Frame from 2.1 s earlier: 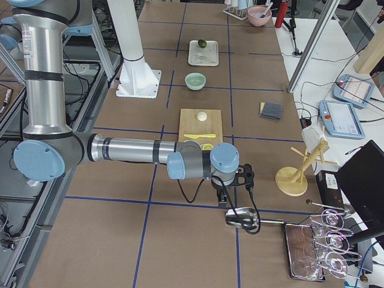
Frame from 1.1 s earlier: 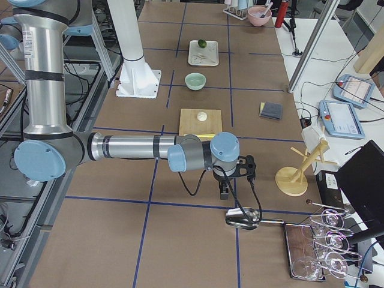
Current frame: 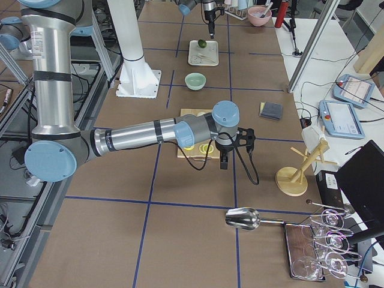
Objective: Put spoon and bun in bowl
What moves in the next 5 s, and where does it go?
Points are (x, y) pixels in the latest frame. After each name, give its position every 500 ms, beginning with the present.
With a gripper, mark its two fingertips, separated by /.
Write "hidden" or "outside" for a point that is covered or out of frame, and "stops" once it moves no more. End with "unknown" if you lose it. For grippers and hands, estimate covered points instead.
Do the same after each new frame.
robot's left gripper: (213, 35)/(212, 39) (210, 48)/(209, 54) (208, 55)/(207, 61) (208, 55)/(207, 62) (207, 56)/(207, 62) (207, 57)/(207, 62) (207, 59)/(207, 61) (208, 58)/(208, 58) (211, 54)/(211, 54) (212, 59)/(212, 59) (211, 65)/(212, 65)
robot's right gripper: (225, 147)/(224, 166) (222, 130)/(220, 148) (221, 119)/(219, 136) (219, 116)/(217, 132) (218, 115)/(216, 130) (218, 114)/(216, 130) (218, 114)/(216, 130) (218, 114)/(216, 129) (216, 108)/(213, 122) (208, 104)/(206, 116) (204, 107)/(202, 118)

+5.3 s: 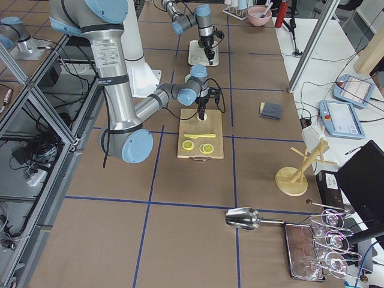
white bun: (202, 116) (203, 114) (204, 112) (206, 108) (208, 99) (207, 89) (201, 78) (199, 76) (197, 79) (197, 79) hidden
white spoon: (208, 64) hidden hidden hidden hidden hidden (202, 79) (202, 79) (202, 79) (202, 79) hidden
robot's left gripper: (210, 65)/(211, 66) (210, 65)/(210, 66) (208, 68)/(208, 68) (204, 72)/(204, 72) (205, 68)/(208, 70) (215, 49)/(217, 53) (223, 32)/(223, 38) (228, 24)/(227, 31) (232, 14)/(230, 22) (235, 0)/(231, 8) outside
robot's right gripper: (204, 109)/(202, 120) (203, 111)/(202, 119) (203, 113)/(203, 114) (207, 109)/(207, 110) (208, 105)/(208, 106) (208, 85)/(208, 87) (202, 74)/(202, 75) (197, 72)/(196, 75) (197, 66)/(195, 78) (200, 67)/(198, 79) (214, 78)/(212, 91)

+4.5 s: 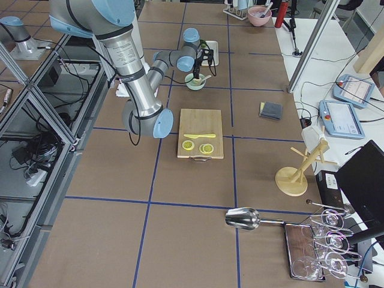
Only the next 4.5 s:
robot's left gripper: outside/(231, 8) outside outside outside outside outside stops
robot's right gripper: (200, 67)/(198, 79) (214, 78)/(213, 91) (223, 109)/(225, 123) (220, 144)/(226, 161) (213, 172)/(217, 193) (214, 176)/(216, 198) (214, 178)/(214, 199) (213, 184)/(214, 206) stops

